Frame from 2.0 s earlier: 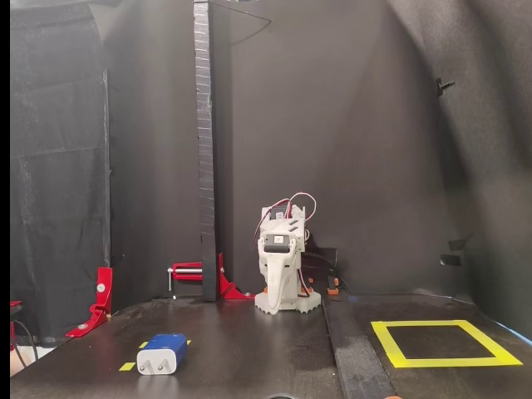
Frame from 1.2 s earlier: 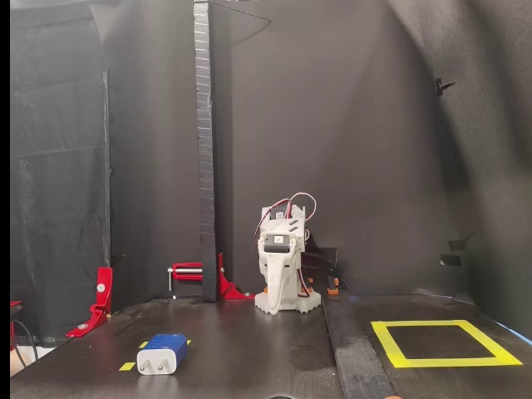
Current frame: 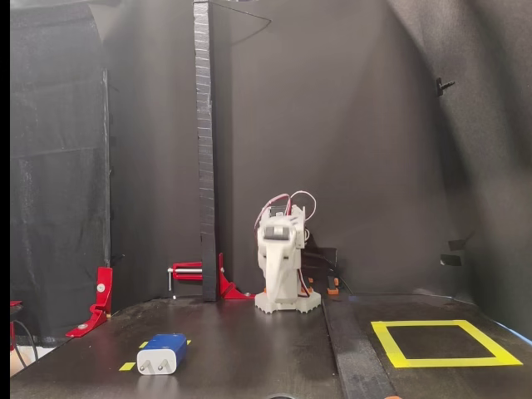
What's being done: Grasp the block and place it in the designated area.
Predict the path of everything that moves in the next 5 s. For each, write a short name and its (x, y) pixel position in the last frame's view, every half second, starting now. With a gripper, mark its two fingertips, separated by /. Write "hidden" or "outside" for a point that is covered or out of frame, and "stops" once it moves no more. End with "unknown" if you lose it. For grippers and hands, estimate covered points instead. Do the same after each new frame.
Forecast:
gripper: (273, 303)/(273, 303) (267, 222)/(267, 222) (255, 214)/(255, 214) (189, 225)/(189, 225) (170, 233)/(170, 233) (152, 234)/(152, 234) (141, 262)/(141, 261) (157, 284)/(157, 284) (160, 290)/(160, 290) stops

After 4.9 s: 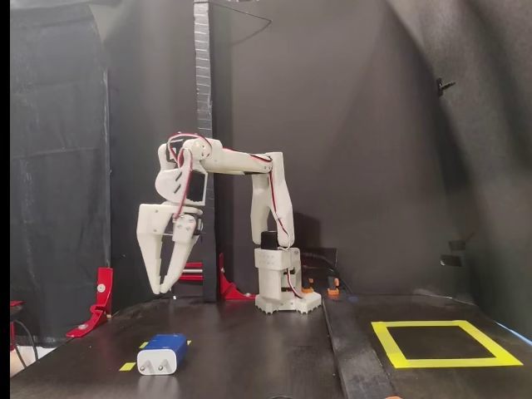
blue and white charger plug: (162, 354) (162, 354) (162, 354) (162, 354) (162, 354) (162, 354) (159, 355) (161, 350) (169, 327) (180, 297) (192, 268)
gripper: (158, 293)/(158, 293) (159, 298)/(214, 301) (152, 302)/(212, 306) (141, 335)/(201, 338) (142, 355)/(202, 355) (140, 365)/(201, 365) (140, 369)/(175, 369) (143, 368)/(178, 367) (153, 337)/(187, 336) (167, 287)/(201, 288) (177, 280)/(211, 281)

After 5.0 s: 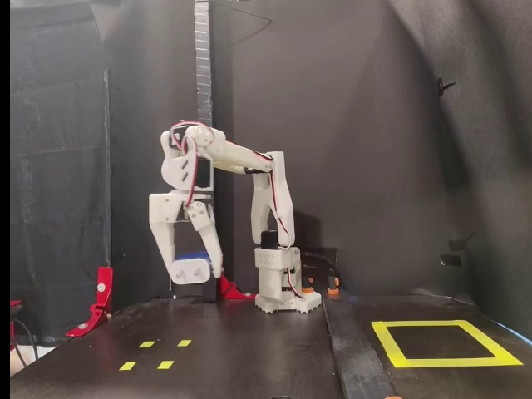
blue and white charger plug: (192, 268) (268, 274) (359, 273) (407, 273) (414, 269) (427, 300) (431, 328) stops
gripper: (177, 280)/(211, 281) (236, 290)/(272, 289) (334, 288)/(370, 287) (386, 286)/(419, 285) (395, 282)/(427, 280) (406, 310)/(438, 310) (412, 341)/(444, 342) (414, 343)/(446, 345) (406, 336)/(462, 340) (406, 334)/(466, 338) (399, 290)/(460, 291)

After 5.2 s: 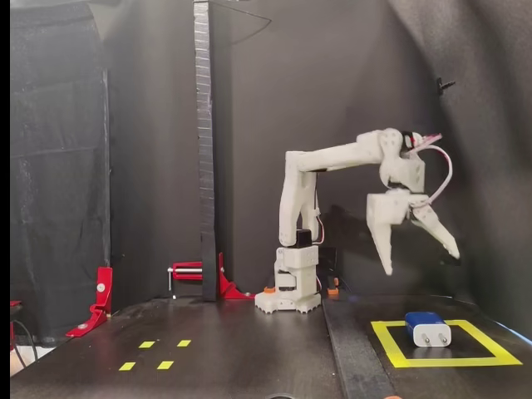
gripper: (393, 273)/(455, 271) (390, 271)/(442, 269) (392, 273)/(393, 273) (403, 274)/(403, 274) (399, 274)/(399, 274) (376, 282)/(376, 282) (279, 290)/(279, 290) (266, 276)/(266, 276) (260, 246)/(260, 246) (264, 239)/(264, 239) (267, 265)/(267, 265)

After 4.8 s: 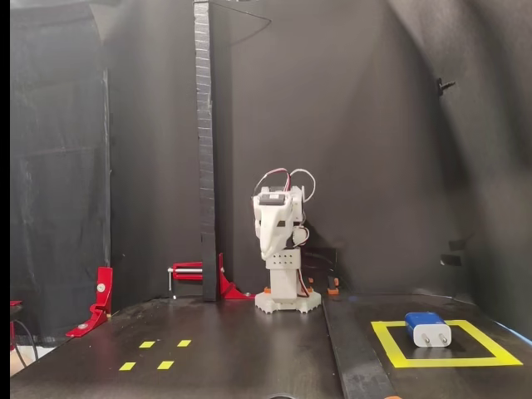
gripper: (266, 254)/(266, 254) (268, 289)/(268, 289) (275, 313)/(275, 313) stops

